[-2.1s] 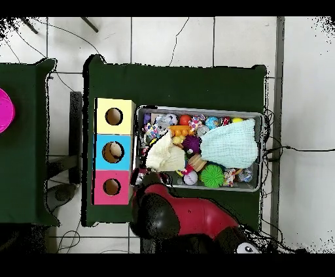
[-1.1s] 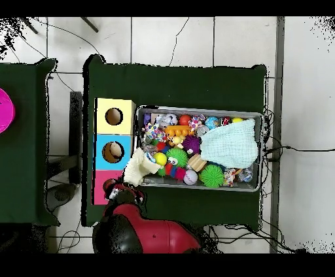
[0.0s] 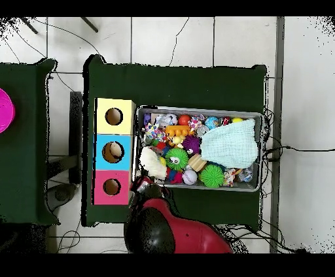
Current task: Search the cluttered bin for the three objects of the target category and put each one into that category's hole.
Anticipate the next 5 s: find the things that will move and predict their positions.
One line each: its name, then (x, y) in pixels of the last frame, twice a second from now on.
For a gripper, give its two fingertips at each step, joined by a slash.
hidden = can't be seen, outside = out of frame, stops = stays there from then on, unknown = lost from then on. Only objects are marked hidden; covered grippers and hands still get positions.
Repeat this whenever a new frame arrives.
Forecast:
gripper: (150, 173)/(151, 173) (136, 178)/(146, 183) (150, 175)/(159, 181) (168, 175)/(179, 181) (187, 165)/(198, 170) (208, 158)/(219, 162) (219, 151)/(230, 155) (220, 144)/(231, 147) (217, 137)/(227, 140) (216, 130)/(226, 132) (215, 128)/(224, 130)

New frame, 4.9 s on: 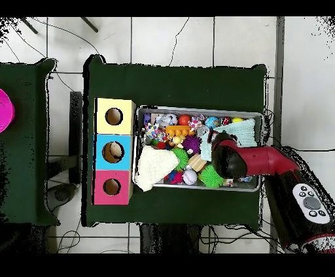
gripper: (215, 128)/(225, 130) (214, 124)/(223, 126) (211, 129)/(220, 131) (213, 131)/(223, 132) (213, 130)/(223, 132) (219, 131)/(219, 131) (221, 131)/(221, 131) (224, 138)/(224, 138) (225, 141)/(225, 141) (215, 140)/(225, 142) (215, 160)/(226, 162)

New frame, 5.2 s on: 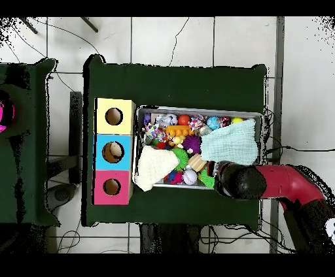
gripper: (213, 165)/(223, 167) (209, 172)/(219, 174) (208, 177)/(218, 177) (207, 172)/(217, 169) (209, 172)/(218, 169) (225, 171)/(235, 171) (235, 170)/(246, 170) (231, 168)/(242, 169) (226, 168)/(236, 169) (222, 168)/(232, 169) (217, 164)/(226, 165)

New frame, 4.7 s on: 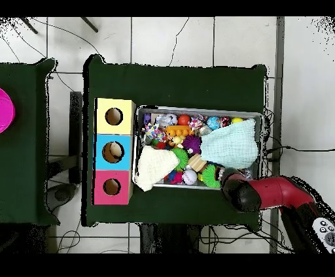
light blue cloth: (231, 144) (231, 144) (231, 143) (232, 142) (232, 141) (232, 140) (231, 139) (231, 138) (231, 135) (221, 129) (184, 146)
gripper: (220, 167)/(230, 168) (215, 163)/(225, 164) (216, 159)/(225, 161) (217, 154)/(226, 156) (216, 148)/(225, 149) (212, 145)/(221, 146) (214, 143)/(218, 143) (212, 139)/(212, 139) (220, 137)/(220, 137) (220, 136)/(220, 136) (187, 148)/(187, 148)

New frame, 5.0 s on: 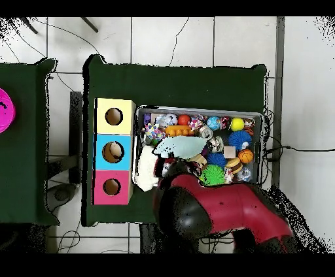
light blue cloth: (181, 147) (169, 154) (164, 158) (161, 160) stops
gripper: (175, 154)/(175, 154) (153, 171)/(153, 171) (150, 176)/(150, 176) (149, 179)/(149, 179) (152, 179)/(152, 179) (163, 177)/(163, 177) (162, 174)/(173, 176) (174, 167)/(185, 171) (208, 158)/(218, 162) (234, 157)/(244, 160) (260, 161)/(270, 163)

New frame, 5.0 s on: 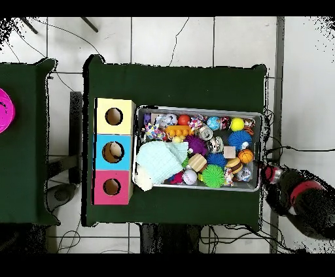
gripper: (262, 161)/(273, 163) (264, 141)/(276, 142) (244, 110)/(255, 110) (237, 100)/(248, 100) (239, 98)/(249, 99) (240, 106)/(250, 107) (237, 112)/(246, 113) (241, 115)/(251, 116) (237, 118)/(246, 119) (232, 121)/(241, 122) (232, 119)/(241, 120)

